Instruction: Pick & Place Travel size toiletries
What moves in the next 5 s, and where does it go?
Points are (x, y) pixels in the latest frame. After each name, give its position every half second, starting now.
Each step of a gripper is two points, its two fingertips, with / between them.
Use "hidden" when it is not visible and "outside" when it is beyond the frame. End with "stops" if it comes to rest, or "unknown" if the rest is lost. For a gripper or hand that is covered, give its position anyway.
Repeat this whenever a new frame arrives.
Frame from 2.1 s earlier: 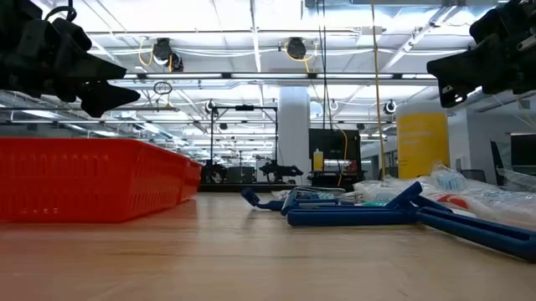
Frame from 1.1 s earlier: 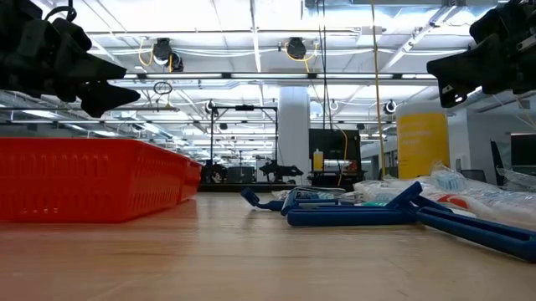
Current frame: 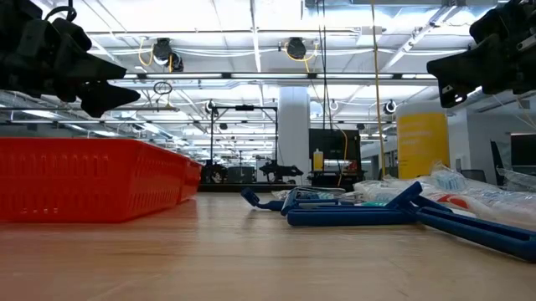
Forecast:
robot's right gripper: (428, 72)/(428, 72) (428, 72)/(428, 72) (428, 72)/(428, 72) (428, 72)/(428, 72) (428, 72)/(428, 72) (428, 36)/(428, 36) (428, 33)/(428, 33) (420, 74)/(420, 74) (431, 96)/(412, 109) (483, 169)/(464, 169) (464, 178)/(471, 182)

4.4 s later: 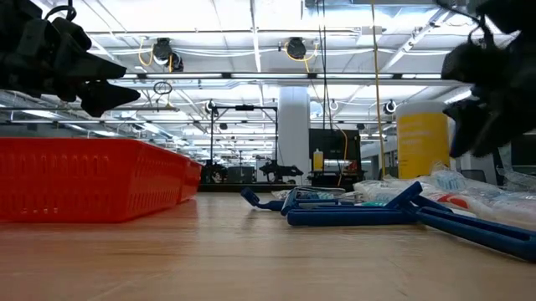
white plastic toiletry packet: (448, 186) (451, 186) (453, 186) (456, 186) (429, 175) (389, 57) (368, 46) (352, 67) (335, 91) (321, 96) (320, 98)
robot's left gripper: (142, 95)/(128, 75) (142, 95)/(128, 75) (142, 95)/(128, 74) (142, 95)/(128, 74) (142, 95)/(128, 74) (142, 95)/(128, 74) (142, 95)/(128, 74) (144, 75)/(130, 52) (168, 74)/(166, 50) (251, 61)/(261, 48) (300, 72)/(317, 61)
robot's right gripper: (480, 161)/(460, 161) (469, 179)/(472, 182) (450, 188)/(462, 194) (447, 198)/(455, 205) (422, 169)/(423, 169) (383, 34)/(383, 34) (379, 28)/(379, 28) (359, 56)/(359, 56) (341, 72)/(341, 72) (325, 82)/(325, 82) (325, 82)/(325, 82)

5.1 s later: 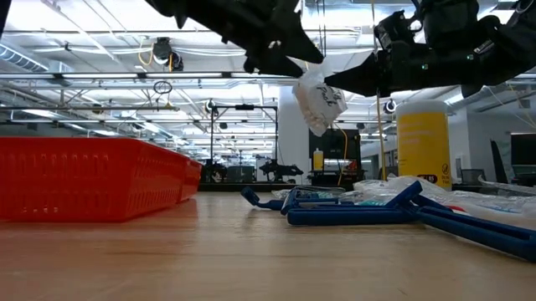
white plastic toiletry packet: (320, 99) (320, 100) (319, 95) (291, 84) (208, 95) (121, 114) hidden hidden hidden hidden hidden
robot's left gripper: (303, 74)/(320, 62) (307, 83)/(325, 67) (315, 80)/(318, 76) (291, 64)/(291, 64) (221, 73)/(221, 73) (121, 98)/(121, 98) (83, 115)/(87, 115) (76, 115)/(100, 117) (168, 83)/(183, 75) (222, 78)/(230, 68) (234, 109)/(242, 102)
robot's right gripper: (325, 82)/(325, 82) (325, 82)/(325, 82) (325, 81)/(325, 81) (328, 80)/(327, 83) (338, 72)/(336, 82) (341, 75)/(339, 85) (341, 75)/(339, 84) (344, 90)/(343, 98) (371, 145)/(385, 146) (381, 176)/(398, 179) (383, 184)/(400, 189)

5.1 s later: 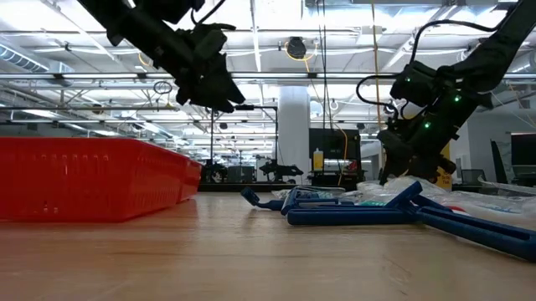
white plastic toiletry packet: (384, 191) (379, 189) (340, 140) (324, 85) (322, 65) (322, 60) (322, 61) (316, 67) (270, 72) (157, 98) (66, 134)
robot's left gripper: (235, 110)/(244, 102) (238, 106)/(246, 98) (251, 105)/(260, 98) (273, 100)/(284, 93) (287, 82)/(296, 69) (304, 76)/(315, 62) (304, 77)/(313, 68) (308, 76)/(308, 76) (263, 71)/(263, 71) (131, 94)/(131, 94) (40, 122)/(40, 122)
robot's right gripper: (384, 184)/(400, 189) (382, 180)/(383, 181) (338, 126)/(339, 126) (329, 70)/(329, 70) (330, 57)/(330, 57) (331, 48)/(331, 48) (331, 49)/(331, 49) (329, 59)/(330, 60) (344, 75)/(353, 80) (353, 84)/(359, 88) (353, 85)/(360, 89)

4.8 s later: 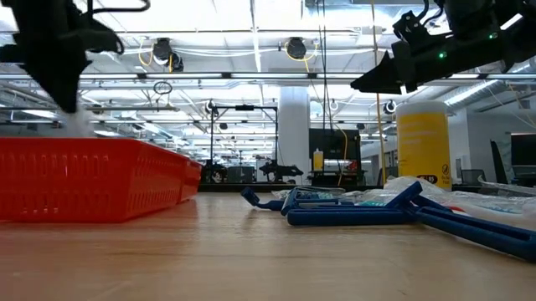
white plastic toiletry packet: (74, 128) (56, 144) hidden hidden hidden hidden hidden hidden hidden hidden hidden
red plastic basket: (130, 177) (130, 177) (130, 177) (139, 178) (141, 178) (141, 178) (141, 178) (141, 178) (140, 178) (133, 178) (130, 178)
robot's left gripper: (61, 114)/(61, 114) (36, 134)/(36, 134) (59, 153)/(64, 157) (71, 154)/(82, 167) (50, 142)/(57, 160) (75, 129)/(85, 139) (165, 72)/(174, 68) (187, 40)/(195, 32) (187, 42)/(194, 35) stops
robot's right gripper: (353, 85)/(360, 89) (353, 85)/(360, 89) (353, 85)/(360, 89) (354, 88)/(361, 92) (354, 88)/(361, 92) (354, 88)/(361, 92) (312, 98)/(311, 107) (229, 142)/(231, 144) (196, 180)/(203, 179) (185, 172)/(193, 171) (261, 183)/(262, 180)

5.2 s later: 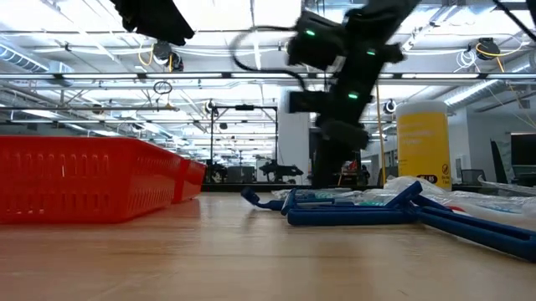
white vanity kit packet: (410, 188) (410, 188) (416, 190) (398, 167) (368, 52) (378, 12) (376, 3) (374, 3) (373, 5) (372, 7) (371, 10)
robot's left gripper: (187, 44)/(194, 38) (190, 49)/(198, 45) (190, 55)/(201, 51) (194, 52)/(206, 46) (251, 43)/(258, 34) (308, 16)/(311, 1) outside outside outside (356, 3)/outside outside
robot's right gripper: (322, 183)/(321, 175) (405, 181)/(411, 179) (411, 191)/(416, 189) (390, 161)/(391, 161) (350, 36)/(349, 38) outside outside outside outside outside outside

